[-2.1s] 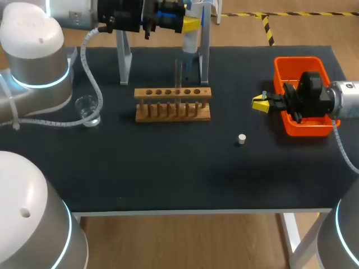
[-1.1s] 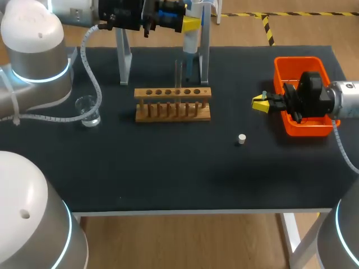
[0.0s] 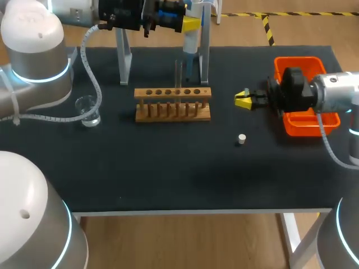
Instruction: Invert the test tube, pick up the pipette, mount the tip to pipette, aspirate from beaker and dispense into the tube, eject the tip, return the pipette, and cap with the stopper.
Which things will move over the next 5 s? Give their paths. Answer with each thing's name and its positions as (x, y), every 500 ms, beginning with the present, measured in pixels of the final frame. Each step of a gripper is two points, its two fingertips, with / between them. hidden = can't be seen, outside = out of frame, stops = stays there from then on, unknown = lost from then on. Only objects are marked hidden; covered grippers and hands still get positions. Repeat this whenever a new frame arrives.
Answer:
translucent blue pipette tip: (245, 98) (226, 96) (210, 96) (198, 97) (192, 97) (189, 96) (188, 94) (187, 92) (187, 91) stops
robot's right gripper: (235, 101)/(234, 100) (214, 98)/(214, 97) (199, 99)/(198, 98) (187, 100)/(186, 98) (180, 100)/(180, 99) (177, 99)/(177, 98) (177, 97)/(176, 96) (176, 95)/(176, 94) (176, 94)/(175, 93) (175, 93)/(175, 91) (175, 91)/(174, 89)

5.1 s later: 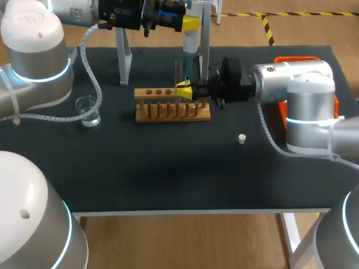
white and blue pipette: (192, 29) (192, 29) (193, 29) (193, 29) (193, 29) (192, 28) (192, 28) (192, 28) (192, 28) (167, 33) (136, 39)
translucent blue pipette tip: (186, 88) (187, 89) (188, 89) (189, 88) (188, 86) (187, 83) (187, 82) (186, 82) (186, 82) (164, 85) (137, 89)
robot's left gripper: (202, 13)/(201, 20) (202, 13)/(201, 20) (202, 13)/(201, 20) (202, 13)/(201, 20) (202, 11)/(201, 18) (203, 6)/(202, 13) (201, 14)/(201, 20) (201, 13)/(201, 20) (201, 13)/(201, 20) (191, 15)/(190, 22) (140, 27)/(141, 34)
robot's right gripper: (175, 91)/(174, 89) (176, 91)/(175, 90) (177, 91)/(176, 89) (178, 90)/(177, 88) (176, 87)/(176, 85) (177, 77)/(176, 75) (185, 92)/(182, 78) (223, 110)/(218, 85) (236, 114)/(231, 90) stops

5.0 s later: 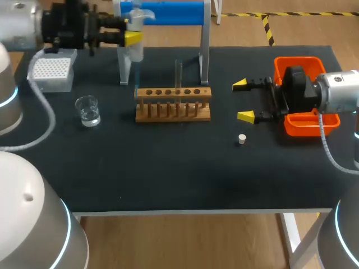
white and blue pipette: (136, 39) (93, 40) (77, 38) (72, 35) stops
translucent blue pipette tip: (137, 89) (100, 90) (88, 87) (82, 83) stops
robot's left gripper: (140, 27)/(141, 34) (96, 29)/(97, 35) (81, 28)/(82, 34) (75, 24)/(76, 31) stops
robot's right gripper: (235, 114)/(230, 90) (235, 114)/(230, 90) (235, 114)/(230, 90) (235, 114)/(230, 90) (235, 114)/(230, 90) (235, 115)/(230, 90) (207, 120)/(205, 94) (168, 127)/(172, 101) (145, 129)/(153, 104) (129, 126)/(139, 102) (121, 125)/(132, 103)

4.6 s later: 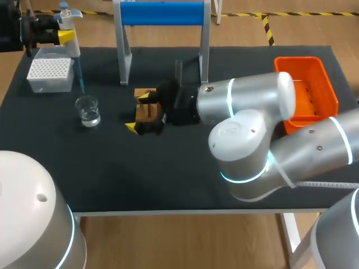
white and blue pipette: (70, 36) (70, 36) (70, 36) (71, 40) (71, 45) (72, 50) (72, 55) (73, 58) (74, 61) (74, 63) (75, 64)
translucent blue pipette tip: (82, 84) (82, 84) (82, 84) (83, 88) (83, 92) (85, 97) (86, 101) (87, 104) (88, 106) stops
robot's left gripper: (74, 25)/(75, 31) (74, 25)/(75, 31) (74, 25)/(75, 31) (74, 25)/(74, 31) (74, 33)/(75, 39) (75, 40)/(76, 46) (75, 45)/(76, 51) (76, 48)/(76, 53) (77, 52)/(78, 57) (76, 54)/(77, 59) (76, 55)/(77, 60)

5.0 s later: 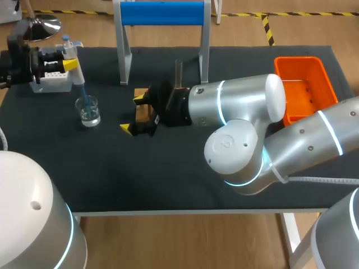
robot's right gripper: (120, 126)/(132, 104) (120, 126)/(132, 104) (120, 126)/(132, 103) (120, 105)/(131, 80) (118, 78)/(126, 53) (108, 59)/(108, 35) (94, 39)/(93, 32) (79, 32)/(79, 31) (68, 34)/(68, 34) (59, 32)/(59, 32) (57, 33)/(57, 33)

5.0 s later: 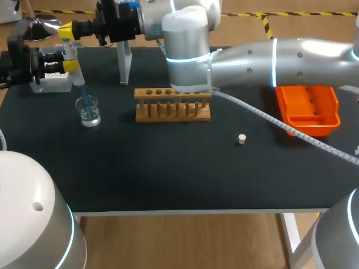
robot's right gripper: (57, 33)/(57, 33) (58, 36)/(58, 36) (58, 37)/(58, 37) (60, 41)/(60, 41) (62, 47)/(62, 47) (61, 32)/(62, 26) (98, 29)/(99, 9) (152, 42)/(152, 20) (190, 55)/(187, 34) (190, 68)/(187, 47) (185, 81)/(183, 61)

